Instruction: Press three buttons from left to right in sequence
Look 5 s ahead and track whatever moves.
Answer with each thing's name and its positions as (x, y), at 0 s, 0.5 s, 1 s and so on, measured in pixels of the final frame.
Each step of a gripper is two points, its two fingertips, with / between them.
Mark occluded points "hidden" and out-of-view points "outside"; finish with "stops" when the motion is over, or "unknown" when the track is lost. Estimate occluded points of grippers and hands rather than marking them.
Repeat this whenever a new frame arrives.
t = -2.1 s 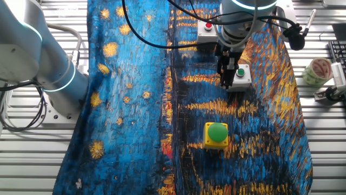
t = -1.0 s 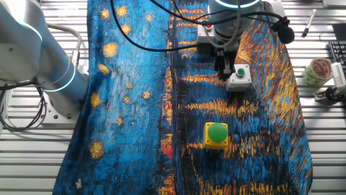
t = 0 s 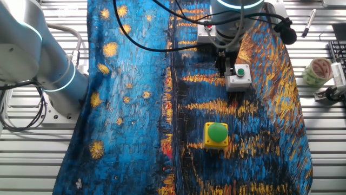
gripper: (221, 74)/(221, 74) (218, 80)/(218, 80) (217, 86)/(217, 86) (213, 97)/(213, 97) (214, 102)/(214, 102) (213, 106)/(213, 106) (215, 109)/(215, 109) stops

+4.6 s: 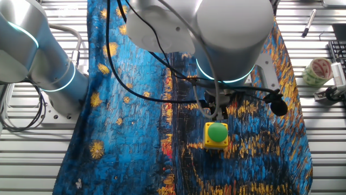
gripper: (214, 109)/(214, 109) (214, 109)/(214, 109) (214, 109)/(214, 109) (214, 109)/(214, 109) (214, 109)/(214, 109) (214, 109)/(214, 109) (214, 109)/(214, 109) (214, 109)/(214, 109) (214, 109)/(214, 109) (213, 114)/(213, 114) (217, 119)/(217, 119)

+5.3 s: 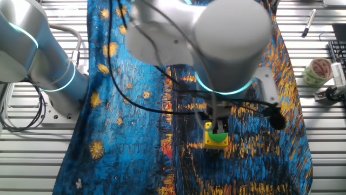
gripper: (218, 120)/(218, 120) (216, 125)/(216, 125) (218, 127)/(218, 127) (219, 128)/(219, 128) (219, 131)/(219, 131) stops

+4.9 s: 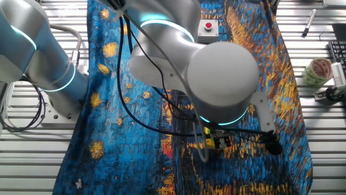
gripper: (219, 133)/(219, 133) (218, 131)/(218, 131) (218, 130)/(218, 130) (219, 130)/(219, 130) (218, 126)/(220, 134) (220, 113)/(225, 132) (223, 103)/(226, 121) (226, 95)/(229, 112) (230, 89)/(233, 104) (234, 86)/(236, 97) (237, 82)/(239, 92)

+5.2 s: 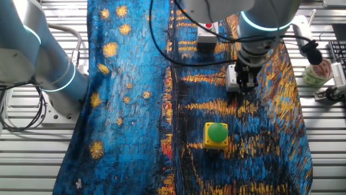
gripper: (240, 80)/(242, 91) (243, 76)/(245, 87) (247, 74)/(248, 84) stops

